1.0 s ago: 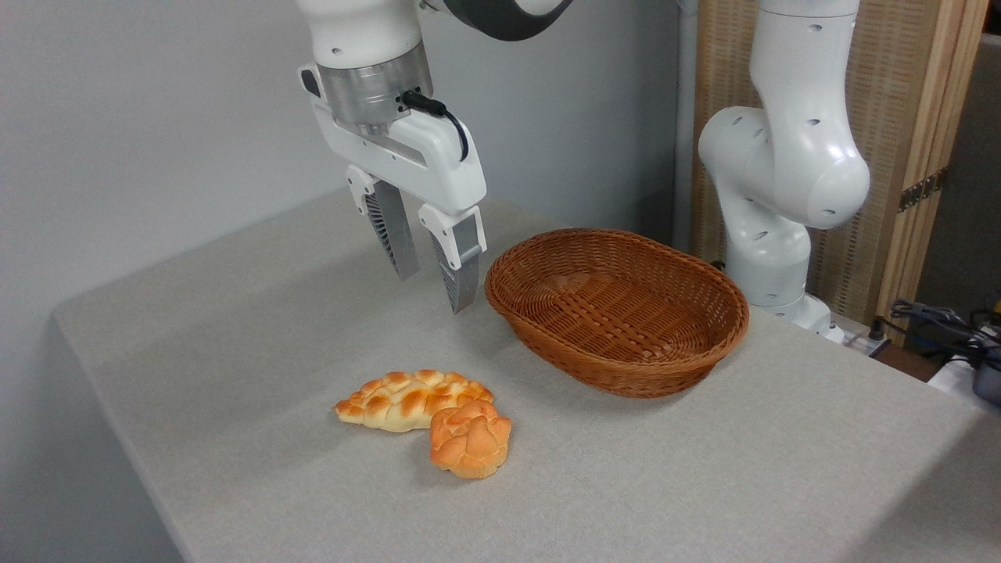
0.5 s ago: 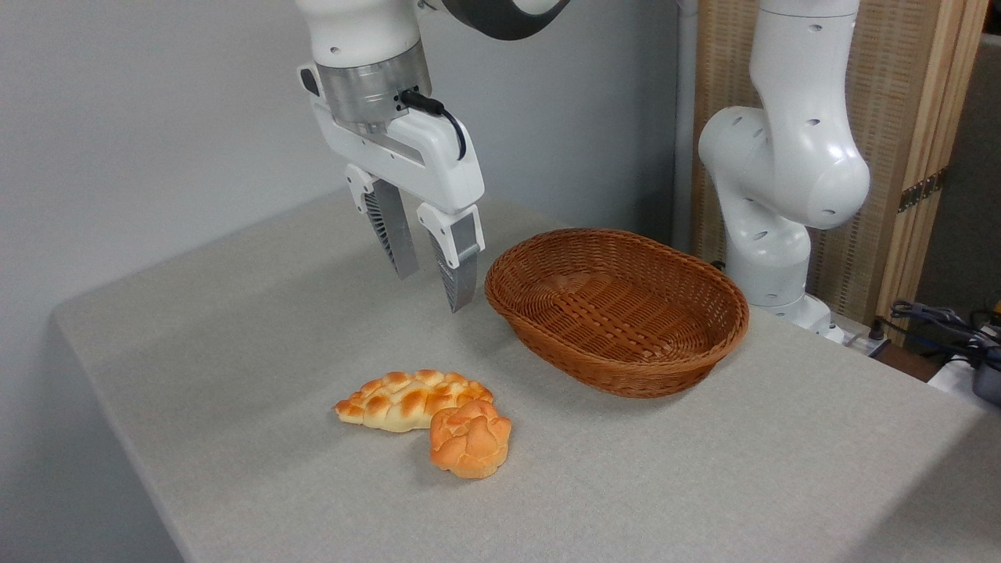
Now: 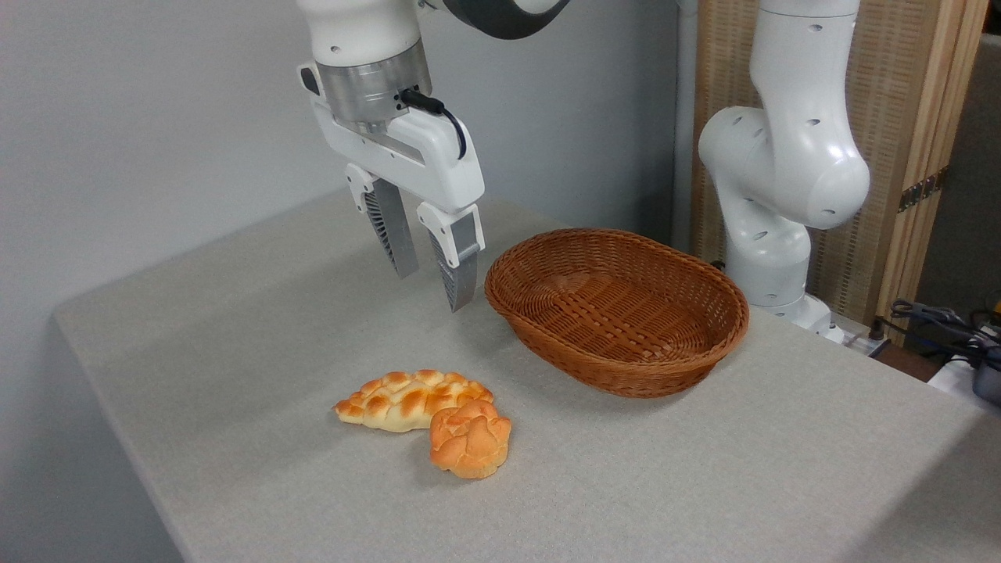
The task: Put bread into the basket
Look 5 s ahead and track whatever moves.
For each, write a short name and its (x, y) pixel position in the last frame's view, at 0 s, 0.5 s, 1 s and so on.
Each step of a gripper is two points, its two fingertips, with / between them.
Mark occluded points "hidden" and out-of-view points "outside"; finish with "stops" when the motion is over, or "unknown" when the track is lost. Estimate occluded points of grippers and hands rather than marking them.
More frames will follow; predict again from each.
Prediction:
round orange bread bun: (471, 438) (471, 438) (471, 438) (471, 438) (472, 439) (472, 439) (474, 441) (479, 403) (485, 338) (505, 269) (518, 253)
robot gripper: (460, 306)/(408, 274) (460, 308)/(409, 275) (464, 320)/(415, 284) (475, 393)/(426, 353) (488, 448)/(440, 405) (495, 465)/(449, 421) (490, 461)/(456, 429) (488, 417)/(464, 393) (492, 350)/(470, 329) (510, 280)/(493, 263) (520, 267)/(505, 249)

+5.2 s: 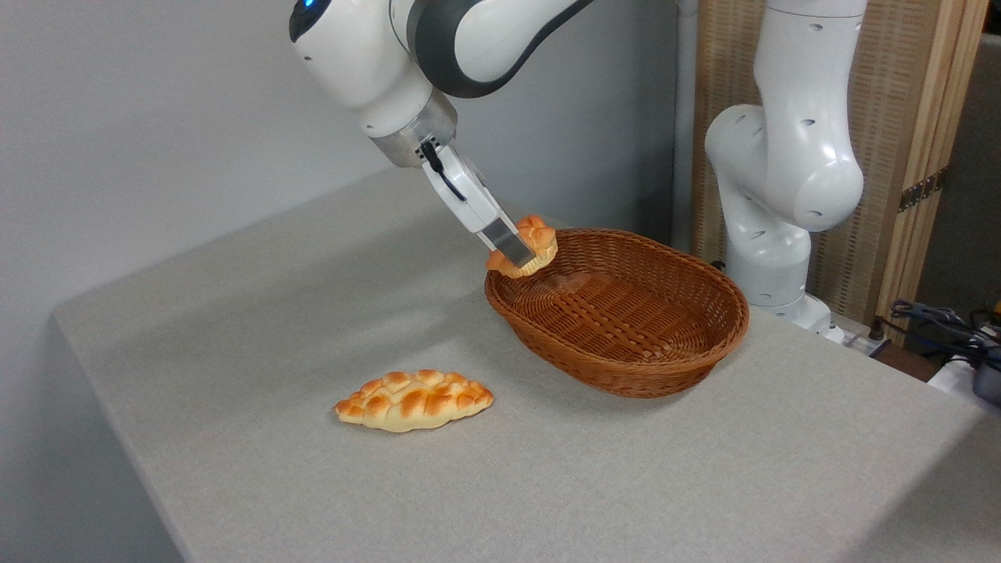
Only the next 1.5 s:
round orange bread bun: (522, 247) (540, 296) stops
robot gripper: (524, 261)/(510, 244) (530, 271)/(515, 242) (466, 298)/(442, 264) (450, 324)/(405, 289)

